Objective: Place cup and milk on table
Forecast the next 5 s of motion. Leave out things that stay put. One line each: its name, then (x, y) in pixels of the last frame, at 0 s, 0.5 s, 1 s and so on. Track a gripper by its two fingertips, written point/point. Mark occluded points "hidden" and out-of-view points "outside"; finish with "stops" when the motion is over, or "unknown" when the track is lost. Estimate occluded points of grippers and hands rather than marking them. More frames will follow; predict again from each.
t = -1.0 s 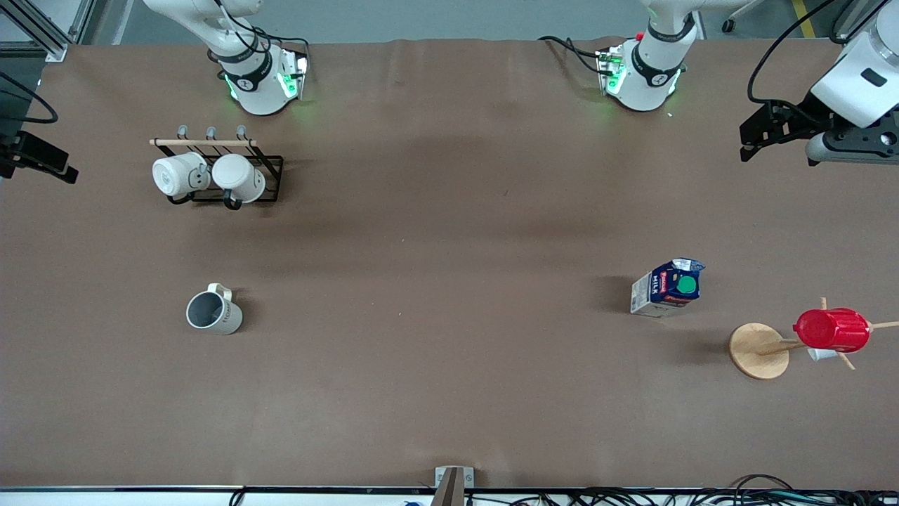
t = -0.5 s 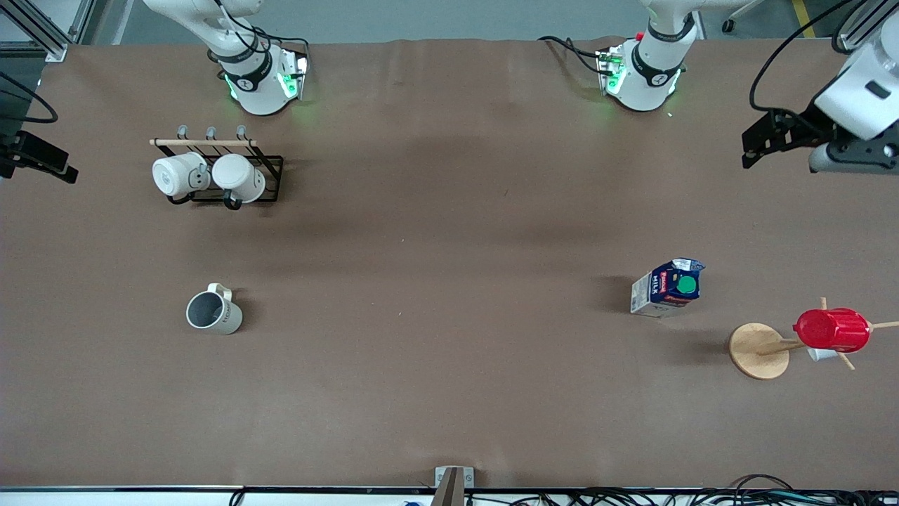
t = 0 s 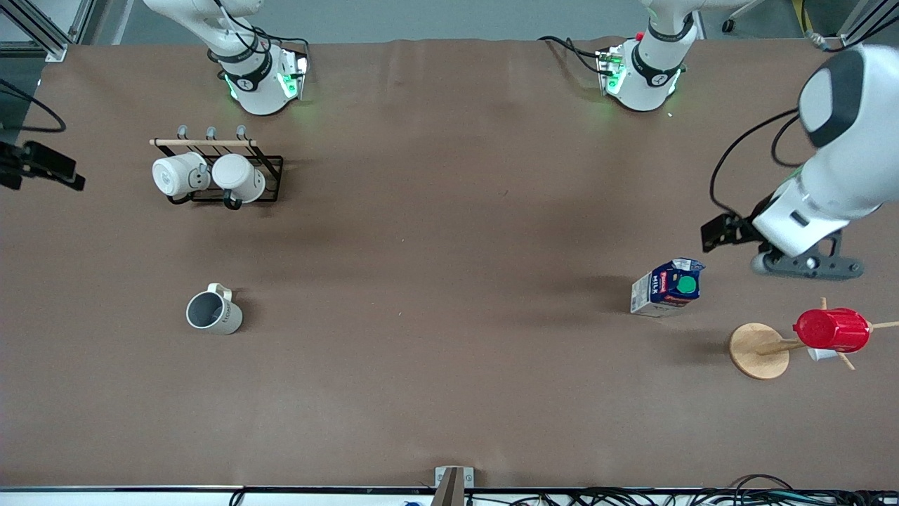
grey mug: (214, 311) (214, 311) (214, 311) (214, 311) (214, 311) (239, 305) (300, 293) (360, 280) (427, 274) (447, 275) (447, 275)
blue milk carton: (666, 288) (666, 288) (666, 288) (666, 289) (672, 287) (674, 283) (664, 282) (654, 280) (636, 280) (603, 281) (568, 281)
robot's left gripper: (707, 248)/(760, 252) (678, 274)/(724, 278) (666, 280)/(706, 284) (668, 282)/(692, 284) (677, 282)/(693, 283) (682, 277)/(699, 276) (670, 276)/(687, 274) (660, 274)/(676, 272) (640, 273)/(656, 271) (605, 275)/(621, 271) (566, 275)/(582, 271)
robot's right gripper: (23, 184)/(81, 185) (97, 275)/(145, 272) (148, 307)/(190, 302) (176, 310)/(216, 304) (183, 314)/(216, 308) (199, 313)/(202, 313) (227, 303)/(229, 303) (332, 283)/(334, 283) (413, 271)/(414, 272) (428, 273)/(431, 274) (413, 276)/(439, 281)

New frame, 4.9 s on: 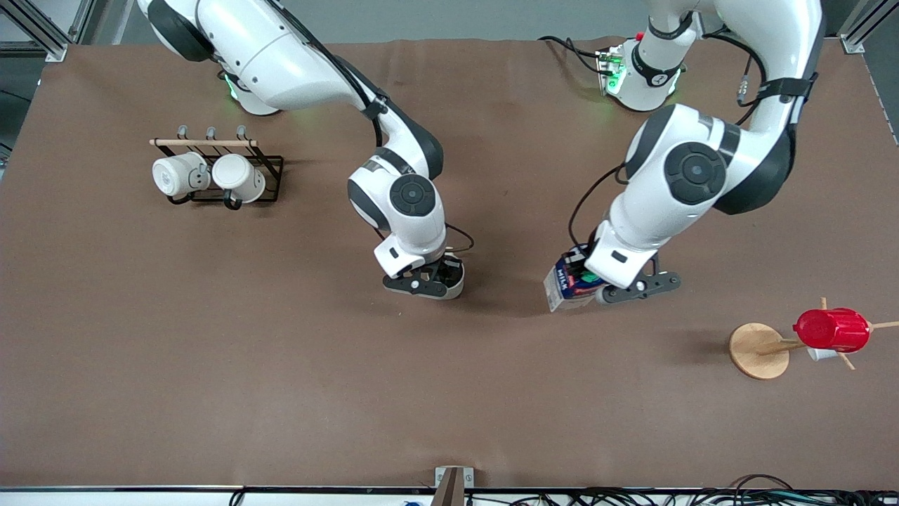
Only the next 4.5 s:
blue milk carton: (575, 281) (527, 278) (495, 279) (487, 274) (485, 268) stops
robot's left gripper: (573, 275)/(589, 271) (525, 272)/(540, 268) (491, 275)/(507, 272) (478, 268)/(493, 267) (480, 259)/(495, 258) (477, 263)/(492, 262) (470, 266)/(497, 264) (560, 284)/(608, 271) (692, 227)/(750, 216) (734, 187)/(796, 180)
robot's right gripper: (418, 275)/(441, 279) (253, 278)/(301, 293) (55, 231)/(109, 249) outside/(59, 198) (12, 191)/(71, 199) (7, 183)/(67, 191) (6, 184)/(68, 190) outside/(47, 195) outside/(54, 195) outside/(57, 197)

